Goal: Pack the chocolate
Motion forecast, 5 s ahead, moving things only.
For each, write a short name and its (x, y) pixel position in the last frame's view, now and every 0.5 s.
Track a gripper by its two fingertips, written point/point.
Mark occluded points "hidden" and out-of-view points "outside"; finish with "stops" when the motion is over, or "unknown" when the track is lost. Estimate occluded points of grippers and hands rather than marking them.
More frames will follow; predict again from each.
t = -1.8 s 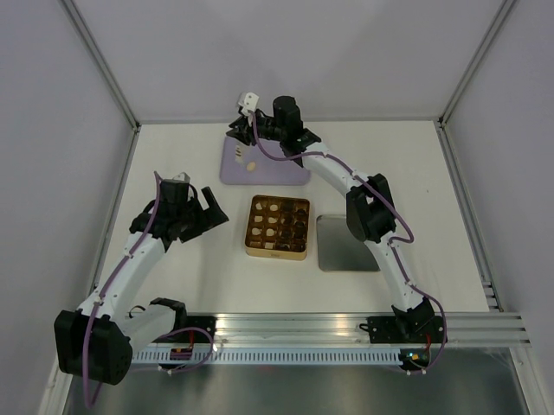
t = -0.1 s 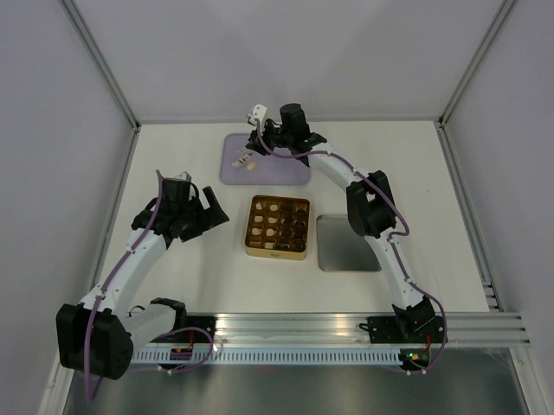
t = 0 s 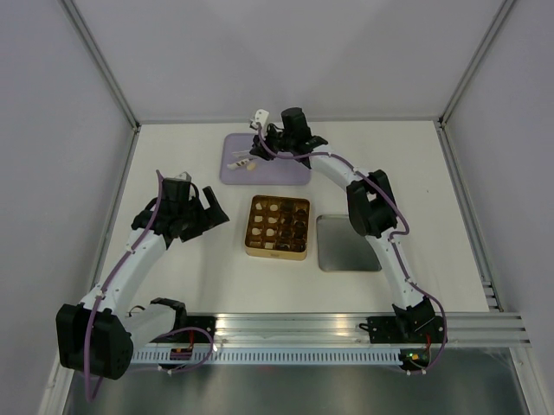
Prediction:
white oval chocolate: (251, 166) (251, 166) (251, 165) (251, 164) (248, 157) (263, 160) (267, 160) stops
small white-tipped tongs: (247, 159) (246, 161) (246, 163) (246, 163) (249, 157) (265, 160) (276, 159) stops
robot's right gripper: (251, 153)/(253, 148) (253, 150)/(258, 138) (258, 168)/(264, 151) (261, 174)/(267, 160) (264, 164)/(266, 160) (277, 165)/(281, 161) (280, 157)/(284, 153) (279, 153)/(284, 150) (279, 171)/(287, 165) (275, 167)/(292, 151) (278, 170)/(290, 159)

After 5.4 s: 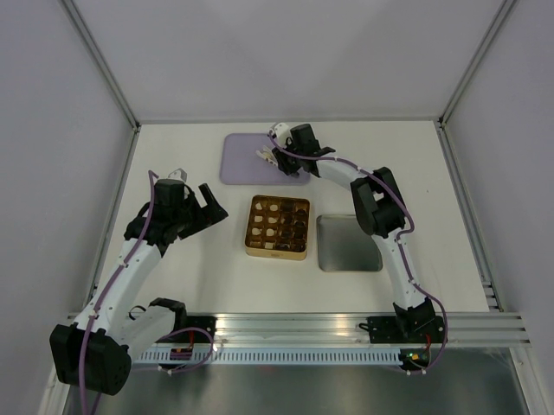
white oval chocolate: (267, 156) (267, 156) (267, 156) (267, 156) (267, 156) (265, 157) (257, 159) (247, 204) (246, 225) (249, 232) (252, 238)
small white-tipped tongs: (274, 159) (274, 155) (274, 153) (275, 154) (275, 154) (275, 157) (270, 160) (262, 205) (262, 226) (264, 232) (267, 237)
robot's right gripper: (280, 168)/(285, 163) (277, 162)/(282, 157) (277, 155)/(283, 150) (278, 155)/(284, 149) (278, 155)/(283, 150) (277, 157)/(282, 153) (273, 158)/(277, 153) (269, 215)/(272, 208) (271, 229)/(274, 222) (273, 238)/(276, 231) (275, 241)/(278, 234)

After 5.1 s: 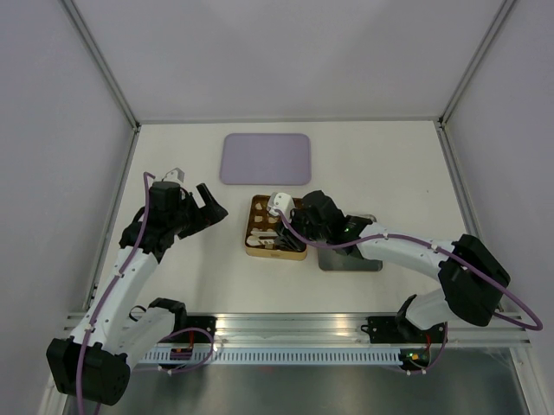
small white-tipped tongs: (267, 238) (267, 238) (267, 238) (269, 220) (318, 182) (375, 161) (366, 157) (357, 155) stops
robot's left gripper: (201, 224)/(225, 212) (201, 224)/(225, 212) (201, 223)/(225, 212) (201, 223)/(225, 211) (202, 223)/(226, 212) (205, 222)/(229, 210) (210, 220)/(234, 208) (215, 209)/(238, 198) (211, 220)/(234, 210) (212, 226)/(234, 215) (212, 228)/(234, 217)
robot's right gripper: (275, 241)/(278, 234) (275, 241)/(278, 235) (275, 243)/(279, 234) (276, 231)/(279, 225) (318, 184)/(322, 182) (378, 164)/(383, 164) (359, 158)/(366, 158) (346, 159)/(369, 161) (324, 205)/(352, 206) (316, 230)/(341, 231) (317, 237)/(335, 237)

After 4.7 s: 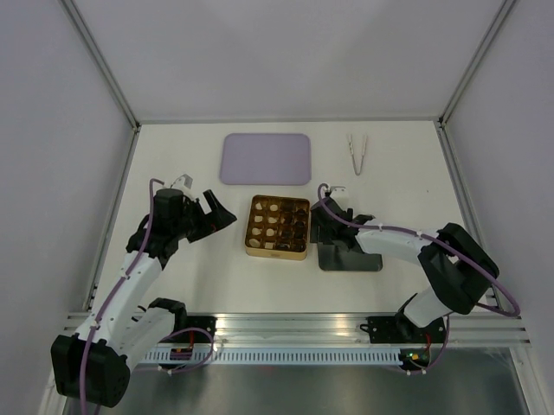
bear-print tin lid with silver underside: (349, 243) (351, 243) (354, 243) (355, 244) (355, 244) (356, 234) (343, 224) (326, 220) (312, 226) (296, 216) (283, 204)
robot's left gripper: (212, 228)/(234, 217) (212, 228)/(234, 217) (212, 228)/(234, 217) (213, 232)/(236, 221) (214, 231)/(236, 221) (215, 232)/(237, 222) (225, 229)/(244, 222) (267, 227)/(285, 227) (290, 218)/(291, 218) (277, 215)/(278, 214) (264, 202)/(265, 201)
robot's right gripper: (315, 235)/(337, 235) (319, 237)/(334, 238) (322, 237)/(339, 237) (371, 230)/(391, 236) (380, 245)/(389, 248) (384, 243)/(384, 243) (387, 219)/(387, 219) (357, 218)/(357, 218) (345, 220)/(345, 220) (317, 228)/(335, 215) (284, 251)/(296, 218)

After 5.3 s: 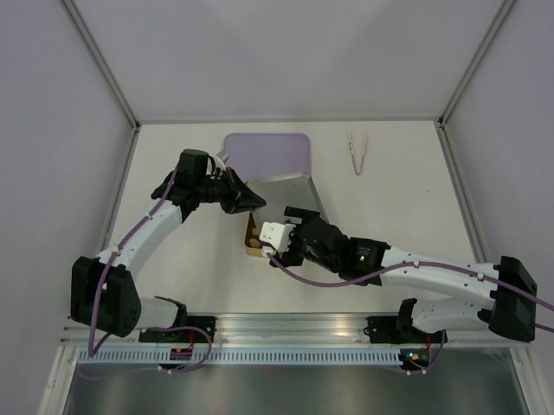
bear-print tin lid with silver underside: (287, 207) (282, 212) (284, 202) (309, 197) (303, 193) (278, 192) (271, 215) (272, 218) (275, 220) (280, 220) (286, 221)
yellow chocolate tin: (277, 227) (277, 227) (277, 227) (277, 227) (277, 227) (277, 227) (277, 227) (278, 227) (283, 228) (291, 229) (297, 229)
robot's left gripper: (264, 204)/(265, 203) (257, 208)/(264, 197) (257, 206)/(268, 190) (263, 171)/(273, 159) (248, 185)/(261, 183) (231, 201)/(251, 196) (225, 211)/(247, 203) (225, 221)/(248, 212) (232, 223)/(253, 214) (240, 227)/(257, 220) (244, 226)/(260, 219)
robot's right gripper: (280, 244)/(289, 212) (288, 227)/(288, 227) (294, 228)/(294, 228) (312, 219)/(313, 219) (306, 201)/(306, 201) (290, 194)/(290, 194) (286, 213)/(286, 213) (287, 215)/(287, 215) (293, 216)/(293, 216) (297, 216)/(297, 216) (301, 216)/(301, 216)

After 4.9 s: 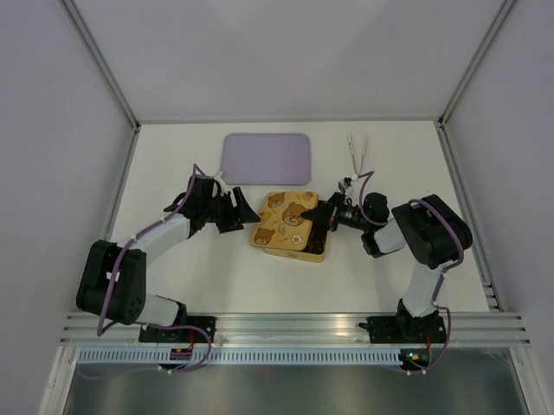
bear-print tin lid with silver underside: (284, 220) (295, 223) (305, 225) (308, 233) (309, 233) (311, 231) (308, 228) (303, 225) stops
robot's left gripper: (244, 226)/(260, 219) (245, 223)/(261, 216) (258, 221)/(275, 216) (263, 220)/(280, 215) (265, 223)/(281, 218) (265, 224)/(282, 218) (268, 223)/(285, 218) (270, 222)/(286, 217) (270, 225)/(286, 220) (271, 225)/(283, 222) (273, 222)/(278, 221)
robot's right gripper: (302, 217)/(302, 217) (309, 208)/(309, 208) (328, 222)/(328, 222) (330, 234)/(330, 235) (331, 232)/(331, 236) (331, 226)/(333, 229) (329, 226)/(333, 229) (325, 218)/(331, 222) (320, 214)/(330, 219) (317, 217)/(332, 223) (319, 220)/(336, 225)

